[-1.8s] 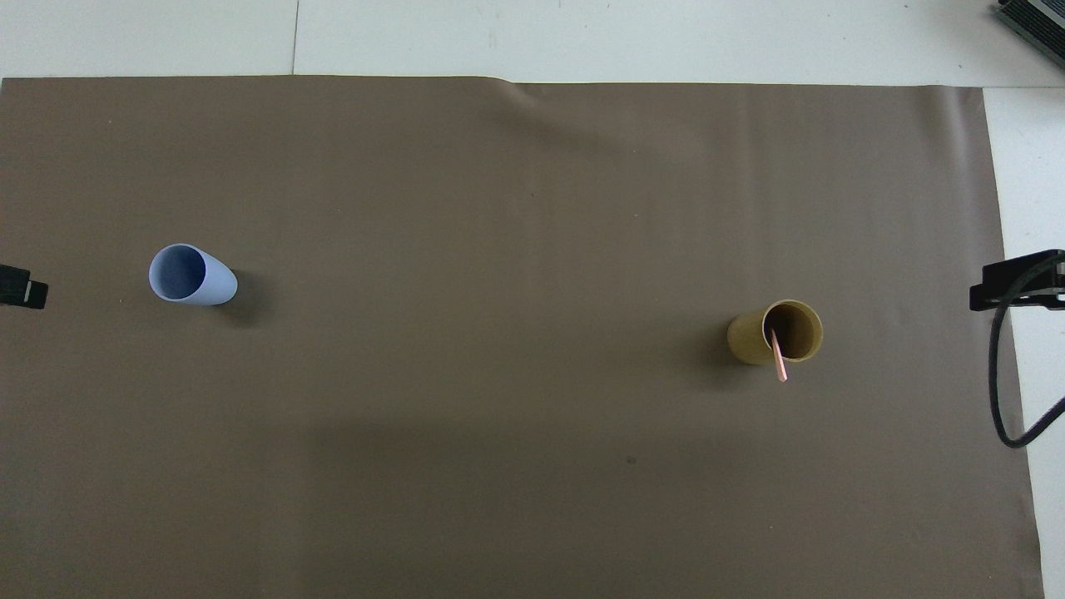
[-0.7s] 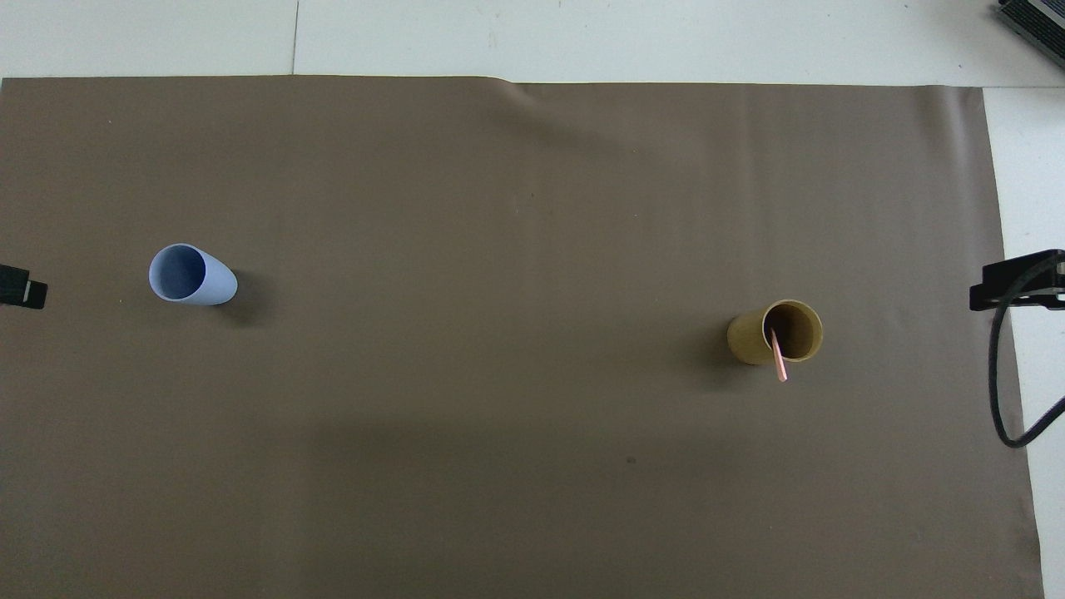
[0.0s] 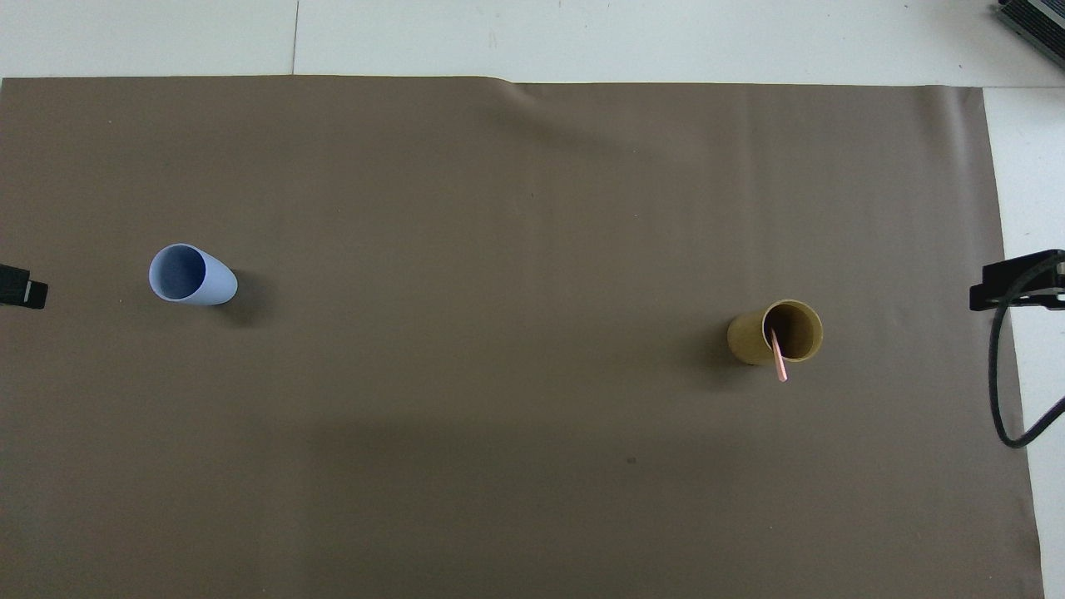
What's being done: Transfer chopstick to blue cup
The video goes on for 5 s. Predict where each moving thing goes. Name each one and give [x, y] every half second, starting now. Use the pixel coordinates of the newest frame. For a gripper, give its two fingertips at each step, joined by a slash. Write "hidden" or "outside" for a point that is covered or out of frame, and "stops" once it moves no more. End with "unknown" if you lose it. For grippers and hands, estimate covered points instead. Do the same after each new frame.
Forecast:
blue cup: [193, 275] [193, 275] [193, 275] [193, 275] [193, 275] [193, 275] [193, 275] [193, 275] [197, 274] [237, 275] [385, 298]
robot's left gripper: [38, 292]/outside [37, 292]/outside [37, 292]/outside [37, 292]/outside [38, 273]/outside [91, 256]/[5, 250] [140, 255]/[67, 252] [172, 267]/[120, 267] [170, 277]/[165, 278] [207, 268]/[204, 268] [366, 294]/[363, 294]

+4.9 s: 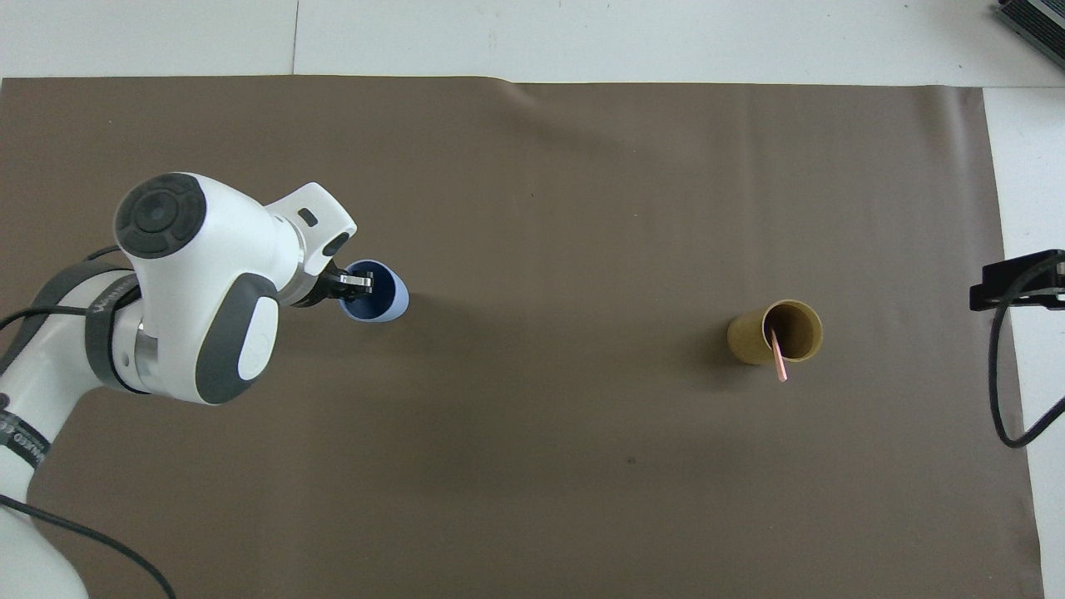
blue cup: [373, 291] [499, 356] [530, 365] stops
robot's left gripper: [350, 289]/[347, 289] [482, 353]/[478, 353] [509, 361]/[506, 361] [530, 349]/[476, 349] [402, 312]/[328, 305] [209, 238]/[120, 228] [95, 242]/outside [57, 250]/outside [62, 298]/outside [55, 290]/outside [55, 292]/outside
robot's right gripper: outside/[980, 299] outside/[980, 299] outside/[980, 298] [1014, 303]/[926, 282] [894, 304]/[822, 276] [836, 335]/[774, 299] [806, 380]/[744, 346] [806, 399]/[742, 368] [802, 407]/[749, 382] [782, 396]/[779, 394] [785, 395]/[782, 393]

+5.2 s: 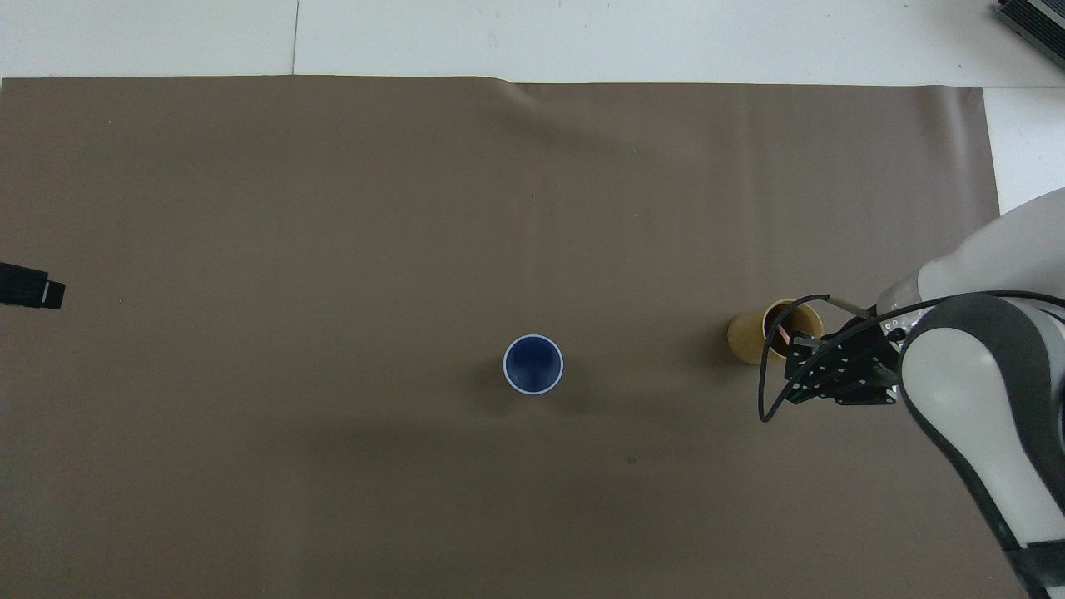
pink chopstick: [790, 348] [828, 354] [792, 356] [638, 343] [545, 355] [522, 373] [519, 385] [516, 390] stops
robot's right gripper: [793, 394]/[789, 392] [847, 422]/[843, 420] [814, 434]/[810, 432] [614, 417]/[610, 415] [504, 413]/[500, 410] [492, 421]/[489, 418] [500, 433]/[497, 430] [500, 424]/[497, 421] [508, 424]/[484, 398] [587, 382]/[525, 333] [771, 318]/[692, 293]

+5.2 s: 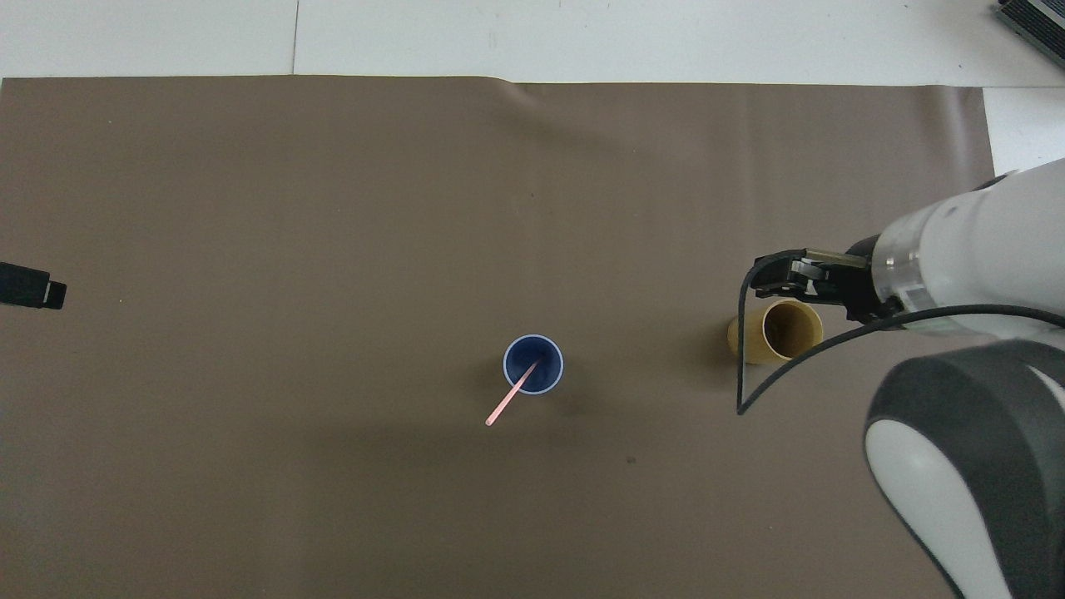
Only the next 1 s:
robot's right gripper: [843, 308]/[760, 287] [963, 302]/[873, 285] [994, 295]/[901, 288]

